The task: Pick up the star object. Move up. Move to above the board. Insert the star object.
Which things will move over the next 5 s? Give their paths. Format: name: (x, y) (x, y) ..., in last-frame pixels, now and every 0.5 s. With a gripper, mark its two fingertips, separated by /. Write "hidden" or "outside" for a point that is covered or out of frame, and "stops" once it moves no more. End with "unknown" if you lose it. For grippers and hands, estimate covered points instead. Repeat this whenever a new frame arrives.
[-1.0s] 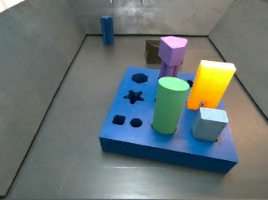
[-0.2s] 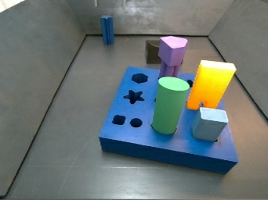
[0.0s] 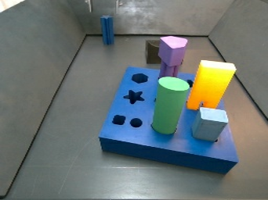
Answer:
blue star peg: (107, 30) (107, 30) (107, 30) (107, 30) (107, 31) (107, 27) (106, 18) (104, 6) (102, 0) hidden hidden
gripper: (117, 13)/(94, 12) (119, 21)/(97, 19) (119, 27)/(98, 25) (113, 28)/(103, 27) (113, 29)/(103, 28) (114, 26)/(105, 25) (113, 15)/(103, 15) (111, 2)/(100, 2) outside outside outside

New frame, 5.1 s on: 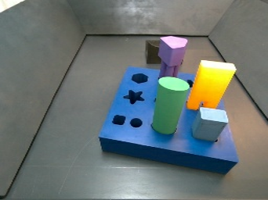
blue star peg: hidden hidden hidden hidden hidden (118, 14) (125, 35) (134, 63) (136, 75) (135, 77) (135, 78)
gripper: outside outside outside outside outside outside (141, 41)/(119, 39) (150, 70)/(130, 67) (147, 73)/(129, 69) (147, 76)/(130, 72) (147, 79)/(130, 74)

